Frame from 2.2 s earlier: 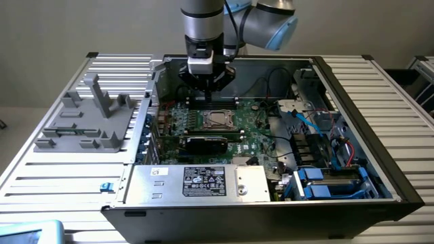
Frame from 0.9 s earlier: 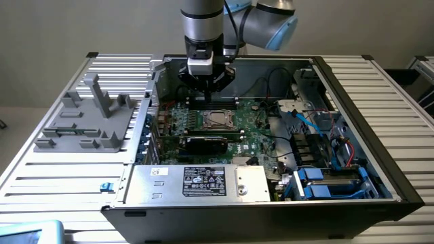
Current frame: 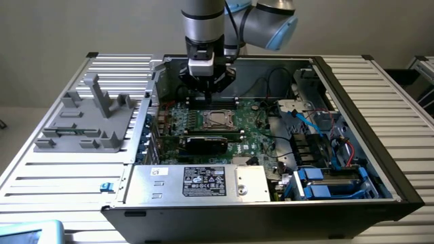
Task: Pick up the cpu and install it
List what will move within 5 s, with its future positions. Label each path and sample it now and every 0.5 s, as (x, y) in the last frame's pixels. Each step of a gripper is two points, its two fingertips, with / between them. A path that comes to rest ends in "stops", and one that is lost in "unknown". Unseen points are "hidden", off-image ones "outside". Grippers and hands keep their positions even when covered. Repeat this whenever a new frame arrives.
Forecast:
gripper: (209, 103)/(209, 103) (209, 103)/(209, 103) (209, 104)/(209, 104) (208, 105)/(208, 105) (207, 106)/(207, 106) (206, 108)/(207, 108) (205, 110)/(206, 110) (205, 110)/(205, 110) (205, 112)/(205, 112) (205, 115)/(206, 115) (205, 117)/(205, 117)

